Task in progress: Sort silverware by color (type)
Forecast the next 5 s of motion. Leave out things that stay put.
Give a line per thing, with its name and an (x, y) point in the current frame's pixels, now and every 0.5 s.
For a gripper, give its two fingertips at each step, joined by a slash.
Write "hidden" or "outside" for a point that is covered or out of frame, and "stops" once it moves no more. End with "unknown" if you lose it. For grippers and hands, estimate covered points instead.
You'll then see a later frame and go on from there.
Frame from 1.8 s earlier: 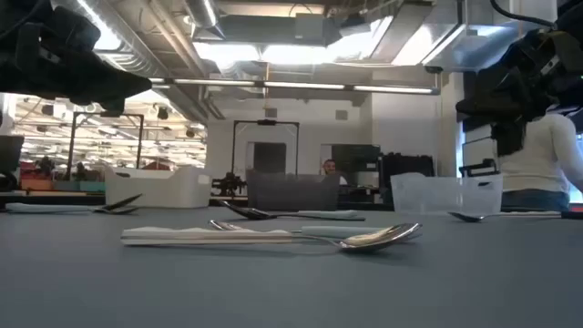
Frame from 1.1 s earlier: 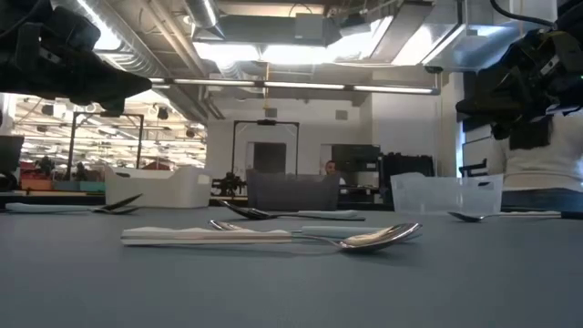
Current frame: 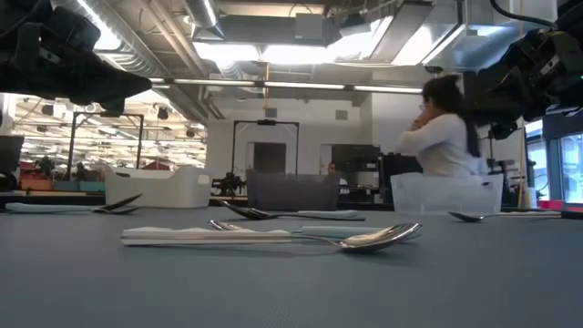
white-handled spoon: (505, 215) (505, 215) (505, 215) (505, 215) (505, 215) (505, 215) (505, 215) (501, 214) (469, 173) (443, 143) (445, 164)
robot's left gripper: (149, 84)/(149, 84) (149, 85)/(149, 84) (150, 83)/(150, 83) (142, 7)/(142, 7) outside outside outside stops
robot's right gripper: (460, 110)/(460, 110) (458, 105)/(458, 106) (452, 91)/(452, 91) (440, 102)/(440, 102) (446, 157)/(446, 157) (487, 206)/(489, 206) (491, 214)/(494, 212) (496, 221)/(496, 221) (459, 175)/(459, 175) (431, 134)/(431, 134) (433, 164)/(433, 164)

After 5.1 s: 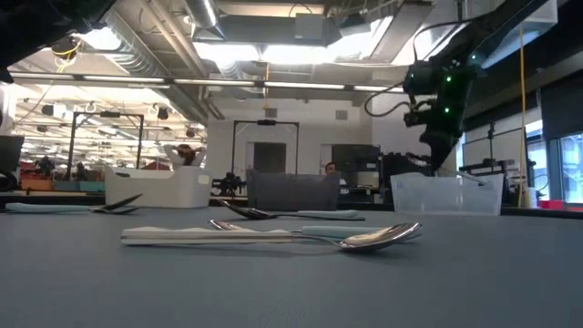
white-handled spoon: (446, 170) (446, 184) (446, 197) (446, 208) stops
blue-handled spoon: (299, 214) (299, 214) (299, 214) (299, 214) (299, 214) (300, 214) (303, 206) (293, 128) (307, 147) (298, 183) (293, 204)
robot's right gripper: (435, 169)/(435, 169) (435, 174)/(437, 173) (386, 130)/(389, 131) (322, 133)/(321, 135) (307, 208)/(307, 208) (311, 219)/(311, 219) (310, 205)/(310, 205) (293, 129)/(294, 128) (305, 146)/(306, 145) (308, 170)/(309, 170) (303, 147)/(307, 146)

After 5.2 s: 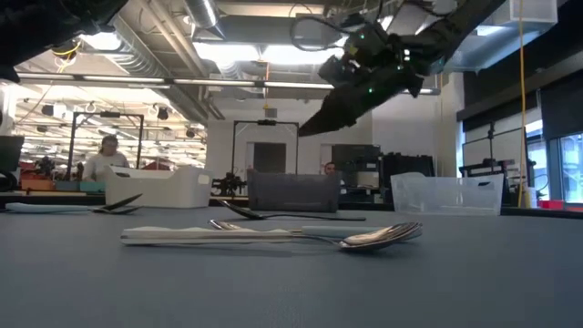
black spoon: (291, 214) (291, 214) (291, 214) (293, 201) (300, 130) (308, 65) (312, 64) (313, 64) (303, 67) (278, 73) (206, 98)
robot's left gripper: outside outside outside outside (161, 20)/(161, 14) (204, 44)/(205, 39) (277, 53)/(277, 48) (313, 54)/(316, 47) (315, 42)/(315, 42) (282, 82)/(282, 82) (208, 109)/(209, 109)
robot's right gripper: (300, 133)/(300, 135) (295, 193)/(293, 191) (293, 225)/(292, 223) (298, 222)/(298, 222) (293, 118)/(293, 118) (306, 58)/(306, 58) (315, 56)/(315, 56) (311, 62)/(311, 62) (311, 61)/(311, 61) (334, 76)/(336, 79) (342, 94)/(343, 94)

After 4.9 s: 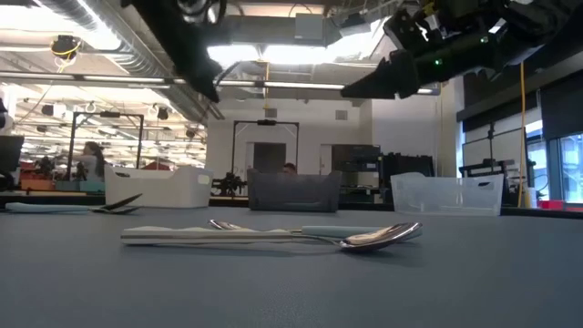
black spoon: (214, 87) (173, 145) hidden hidden hidden hidden hidden hidden hidden hidden hidden
blue-handled spoon: (72, 209) (72, 209) (72, 209) (72, 209) (72, 209) (72, 209) (71, 209) (117, 185) (234, 124) (295, 112) (284, 151)
robot's left gripper: (217, 102)/(217, 102) (184, 141)/(184, 142) (178, 154)/(179, 158) (190, 130)/(194, 132) (118, 161)/(116, 161) (68, 201)/(65, 203) (73, 218)/(69, 221) (111, 205)/(110, 205) (236, 127)/(236, 128) (296, 115)/(298, 117) (285, 150)/(287, 153)
robot's right gripper: (342, 94)/(343, 95) (342, 96)/(344, 96) (344, 100)/(345, 100) (344, 101)/(345, 101) (344, 102)/(345, 101) (344, 101)/(345, 100) (344, 102)/(345, 101) (345, 104)/(346, 104) stops

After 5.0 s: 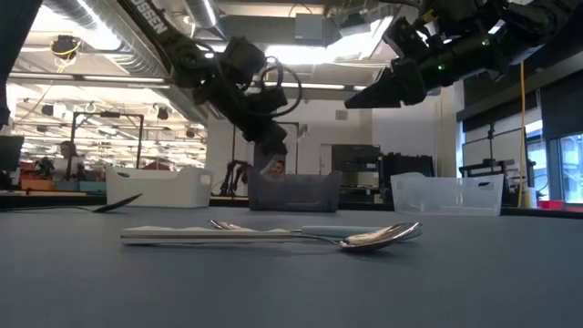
blue-handled spoon: (284, 151) (290, 194) (291, 202) stops
blue-handled spoon: (315, 231) (315, 231) (315, 231) (315, 231) (315, 231) (312, 230) (297, 211) (299, 147) (306, 141) (305, 157) (298, 183)
robot's left gripper: (285, 150)/(287, 153) (285, 130)/(289, 132) (297, 124)/(299, 122) (259, 146)/(250, 139) (228, 171)/(214, 164) (207, 168)/(186, 159) (211, 167)/(191, 160) (205, 152)/(188, 150) (238, 167)/(233, 167) (250, 166)/(248, 166) (251, 167)/(249, 166)
robot's right gripper: (346, 106)/(347, 106) (348, 109)/(347, 109) (360, 110)/(347, 115) (375, 80)/(356, 91) (388, 165)/(367, 170) (323, 236)/(317, 228) (313, 243)/(312, 242) (311, 130)/(311, 130) (314, 134)/(314, 134) (311, 147)/(312, 146) (305, 159)/(310, 157)

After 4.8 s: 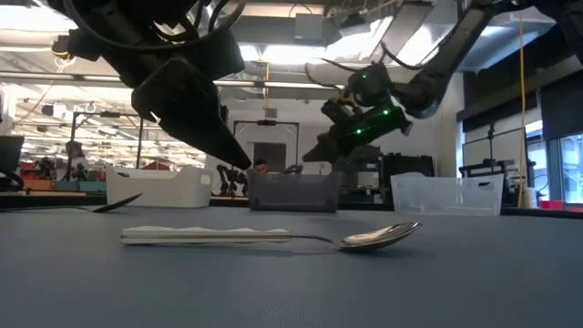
blue-handled spoon: (299, 180) (297, 188) (296, 195) (295, 200) stops
white-handled spoon: (271, 237) (271, 237) (271, 237) (271, 237) (271, 237) (279, 231) (328, 184) (392, 140) (416, 167) (440, 195) (445, 204)
robot's left gripper: (251, 167)/(249, 167) (246, 171)/(241, 167) (238, 165)/(228, 157) (213, 132)/(207, 118) (186, 108)/(176, 90) (191, 110)/(182, 92) (202, 101)/(191, 86) (252, 107)/(242, 98) (271, 130)/(260, 126) (274, 141)/(268, 140) (250, 119)/(248, 117)
robot's right gripper: (305, 158)/(309, 156) (305, 153)/(305, 153) (317, 154)/(307, 157) (320, 202)/(301, 201) (281, 230)/(273, 226) (276, 260)/(274, 256) (332, 173)/(332, 172) (393, 136)/(393, 136) (423, 150)/(423, 149) (440, 174)/(442, 173) (401, 131)/(405, 135)

